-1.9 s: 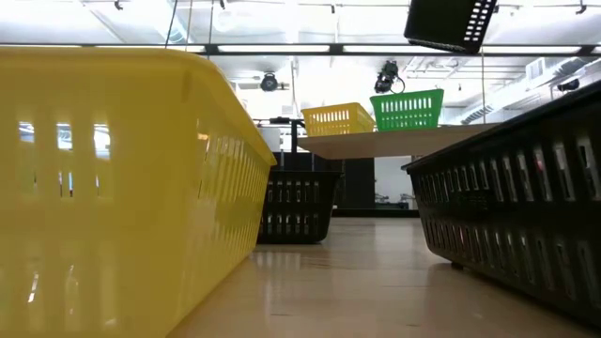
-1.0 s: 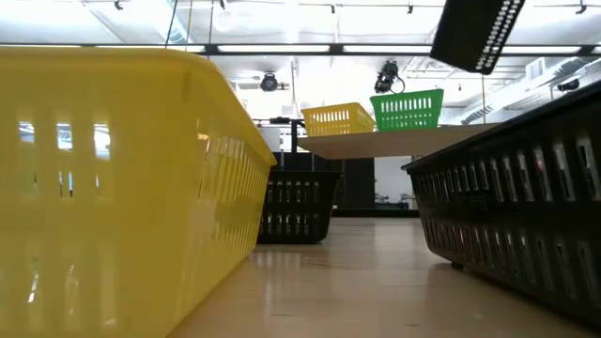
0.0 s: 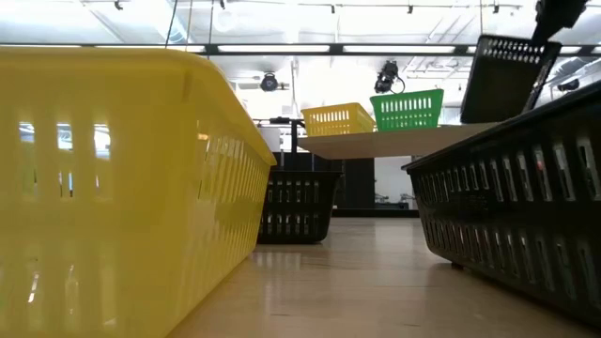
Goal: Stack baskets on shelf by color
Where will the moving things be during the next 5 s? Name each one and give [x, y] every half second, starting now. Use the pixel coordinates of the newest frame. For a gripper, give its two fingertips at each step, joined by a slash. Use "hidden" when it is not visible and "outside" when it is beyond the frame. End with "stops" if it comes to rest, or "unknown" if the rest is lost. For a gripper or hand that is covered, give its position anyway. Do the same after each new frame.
black plastic basket: [508, 81] [507, 98] [505, 105] stops
yellow plastic basket: [115, 190] [115, 190] [115, 190] [115, 190] [115, 190] [115, 190] [115, 190] [115, 190] [109, 181] [103, 134] [187, 101]
robot's left gripper: outside outside outside outside outside [255, 45]/outside [223, 66]/outside outside [15, 59]/outside outside [150, 69]/[144, 60]
robot's right gripper: [533, 47]/[533, 47] [548, 83]/[547, 85] [533, 76]/[533, 78] [543, 42]/[541, 48] outside outside outside outside outside outside outside

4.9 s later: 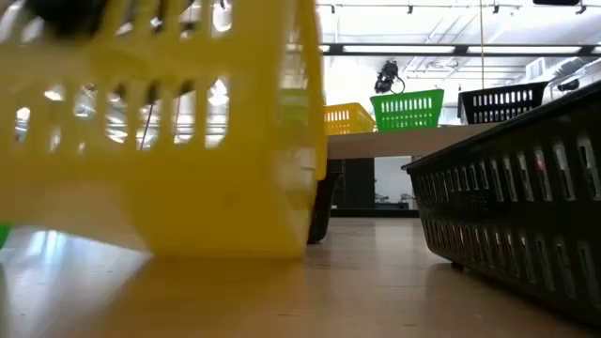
yellow plastic basket: [164, 115] [276, 49] [348, 13] [331, 43] [331, 70] [337, 84] [338, 90] [338, 92] [338, 94] [338, 101] [337, 113]
robot's left gripper: [110, 100]/[103, 91] outside outside [330, 30]/[330, 30] [326, 63]/[325, 63] [333, 84]/[333, 84] [333, 86]/[330, 87] [335, 85]/[332, 87] [337, 82]/[336, 83] [331, 87]/[329, 88] [328, 89]/[326, 90]
robot's right gripper: outside outside outside outside [598, 12]/[591, 31] [599, 14]/[593, 33] [599, 14]/[592, 33] stops

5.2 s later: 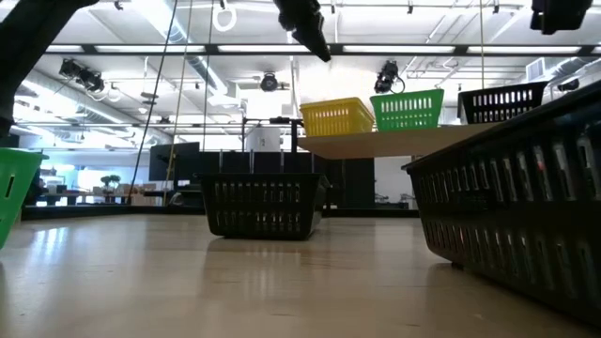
black plastic basket: [535, 205] [535, 205] [535, 205] [535, 205] [535, 205] [535, 205] [545, 170] [537, 124] [508, 61] [491, 27] [497, 42]
robot's left gripper: [330, 64]/[329, 66] [324, 52]/[323, 47] outside outside outside outside outside outside outside outside outside
robot's right gripper: [556, 14]/[549, 34] [530, 7]/[519, 44] outside/[574, 81] outside outside outside outside outside [570, 5]/[569, 6] outside [513, 26]/[513, 26]

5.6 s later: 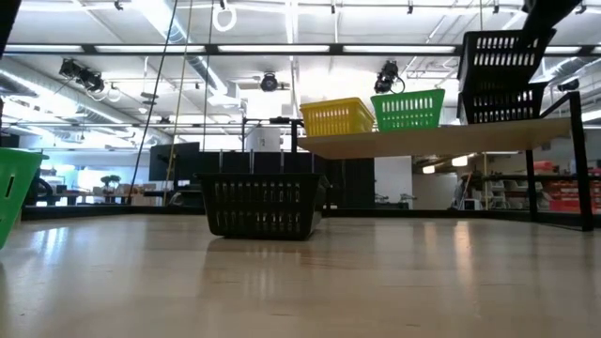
black plastic basket: [504, 61] [500, 69] [497, 74] [498, 85] [505, 97] stops
robot's right gripper: [519, 49]/[519, 49] [515, 58]/[514, 59] [509, 65]/[509, 65] [506, 72]/[506, 72] [516, 82]/[516, 83] [531, 77]/[528, 80] [540, 68]/[537, 72] outside/[515, 4] outside outside outside

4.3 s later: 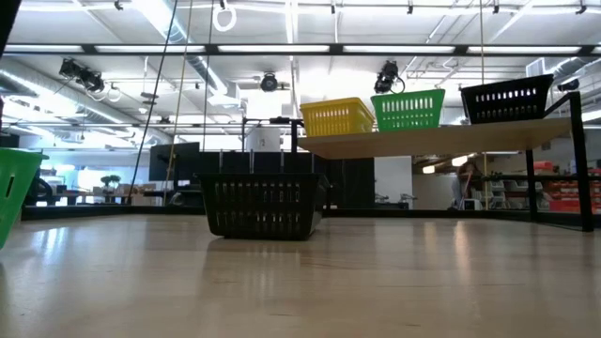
green plastic basket: hidden hidden hidden hidden hidden hidden hidden hidden [454, 17] [429, 22] [403, 52]
robot's right gripper: outside outside outside outside outside outside outside outside outside [440, 13]/[440, 13] [412, 54]/[412, 54]

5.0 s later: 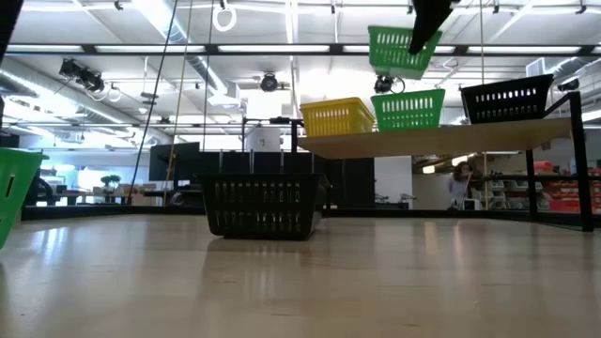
green plastic basket: [403, 52] [406, 68] [407, 81] [407, 93] [407, 102] stops
robot's right gripper: [412, 54]/[412, 54] [415, 74]/[415, 74] [423, 89]/[423, 89] [419, 92]/[419, 92] [420, 91]/[420, 92] [420, 93]/[422, 93] [421, 83]/[424, 85] [443, 26]/[446, 37] outside outside/[373, 12] [299, 61]/[301, 87]

